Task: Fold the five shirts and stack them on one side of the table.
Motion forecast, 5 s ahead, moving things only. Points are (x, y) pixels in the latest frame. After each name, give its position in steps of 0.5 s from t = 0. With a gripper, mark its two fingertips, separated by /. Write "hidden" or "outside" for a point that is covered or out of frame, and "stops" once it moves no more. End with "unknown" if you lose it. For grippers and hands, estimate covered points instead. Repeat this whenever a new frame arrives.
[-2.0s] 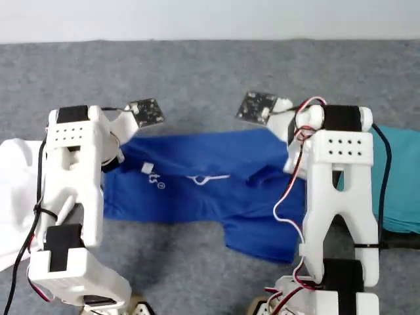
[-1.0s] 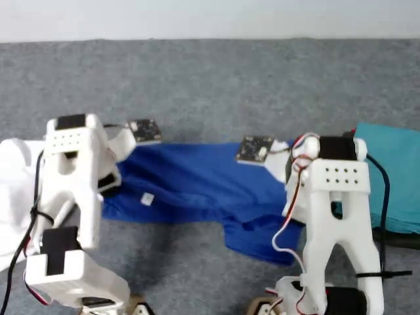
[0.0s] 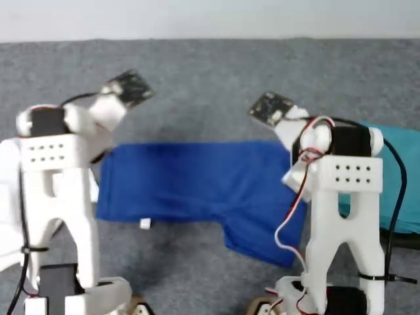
blue shirt: (213, 190) (213, 190) (213, 190) (213, 190) (212, 188) (206, 181) (200, 177) (198, 177) stops
left gripper: (100, 172)/(84, 177) (178, 211)/(167, 206) (256, 251)/(249, 234) (259, 262)/(252, 244) (259, 250)/(255, 242) (257, 214)/(254, 209) (247, 185)/(243, 182) (232, 168)/(228, 165) (235, 158)/(228, 154) (231, 183)/(224, 179) (227, 186)/(221, 182)
right gripper: (308, 184)/(294, 193) (362, 201)/(353, 204) (416, 217)/(412, 216) (419, 223)/(418, 221) stops

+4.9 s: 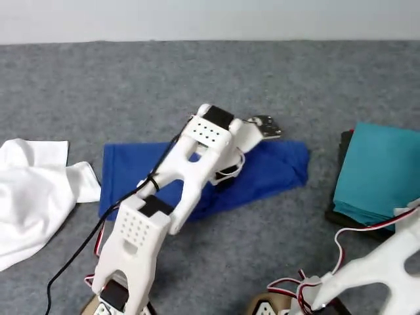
left gripper: (220, 190)/(215, 186) (254, 169)/(249, 165) (258, 177)/(253, 173) (255, 186)/(250, 182) (232, 188)/(226, 184) (233, 170)/(227, 166) (238, 184)/(233, 180) (225, 185)/(220, 182) (220, 188)/(215, 184) (226, 195)/(220, 191) (214, 187)/(208, 184)
right gripper: (419, 223)/(417, 220) (419, 223)/(417, 220) (419, 223)/(417, 220) (419, 223)/(417, 220) (419, 223)/(416, 220) (415, 219)/(409, 216) (388, 203)/(380, 201) (371, 194)/(363, 192) stops

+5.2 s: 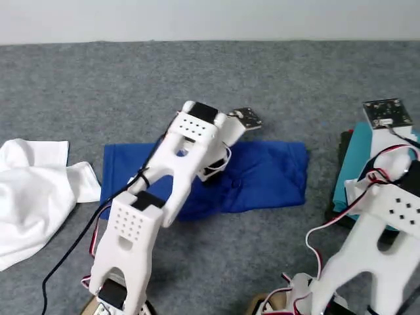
left gripper: (209, 184)/(203, 181) (214, 175)/(208, 172) (218, 183)/(212, 180) (221, 176)/(215, 173) (224, 194)/(219, 190) (226, 181)/(221, 178) (219, 172)/(212, 169) (206, 165)/(197, 162) (193, 158)/(182, 156) (130, 170)/(104, 170) (129, 182)/(106, 181)

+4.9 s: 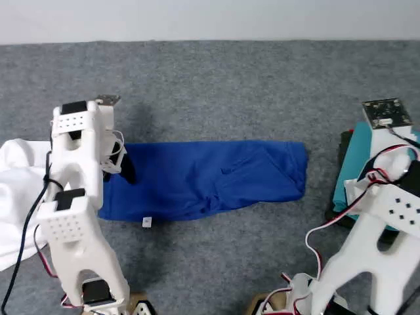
blue shirt: (198, 177) (196, 177) (213, 176) (230, 174) (239, 174) (244, 176) (248, 177) (252, 180) stops
left gripper: (132, 183)/(105, 182) (118, 180)/(112, 180) (164, 173)/(158, 172) (209, 167)/(204, 164) (226, 160)/(220, 156) (222, 153)/(215, 149) (219, 146)/(210, 142) (257, 171)/(249, 166) (265, 172)/(254, 165) (213, 149)/(199, 143) (139, 143)/(127, 142)
right gripper: (371, 194)/(363, 192) (371, 194)/(363, 192) (371, 194)/(363, 192) (371, 195)/(363, 193) (371, 195)/(363, 193) (371, 195)/(363, 193) (371, 195)/(363, 193) (371, 195)/(363, 193) (370, 194)/(361, 192) (356, 184)/(345, 184) (328, 163)/(312, 166)

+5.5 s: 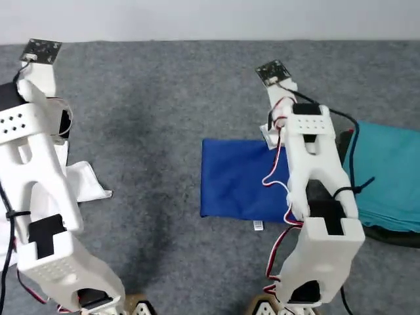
blue shirt: (254, 181) (254, 179) (253, 177) (253, 175) (250, 152) (249, 142) (249, 142) (249, 142) (253, 139) (271, 130) (317, 139)
right gripper: (301, 141)/(280, 148) (297, 148)/(281, 154) (294, 155)/(282, 159) (291, 161)/(283, 164) (281, 136)/(275, 140) (279, 115)/(269, 122) (278, 117)/(256, 118) (275, 136)/(249, 131) (270, 138)/(259, 134) (284, 129)/(276, 127) (332, 133)/(324, 131)

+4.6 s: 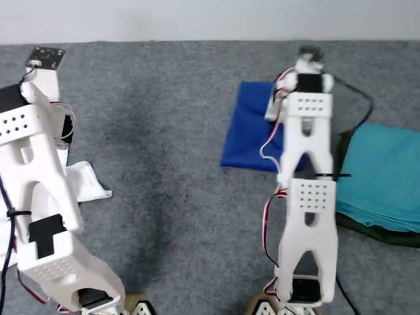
blue shirt: (276, 128) (328, 142) (380, 156) (385, 181) (386, 187) stops
white shirt: (31, 197) (31, 197) (31, 197) (31, 197) (31, 197) (31, 197) (31, 197) (31, 197) (38, 197) (53, 196) (110, 189)
left gripper: (68, 142)/(56, 145) (68, 142)/(56, 145) (68, 142)/(56, 145) (68, 142)/(56, 145) (68, 142)/(56, 145) (54, 165)/(34, 169) (60, 190)/(32, 192) (97, 195)/(70, 193) (116, 179)/(94, 177) (139, 133)/(129, 132) (219, 139)/(203, 132)
right gripper: (287, 127)/(280, 125) (343, 135)/(335, 132) (398, 143)/(390, 140) (416, 158)/(413, 150) (401, 163)/(388, 154) (388, 158)/(371, 151) (372, 162)/(354, 157) (346, 188)/(328, 185) (345, 195)/(326, 191) stops

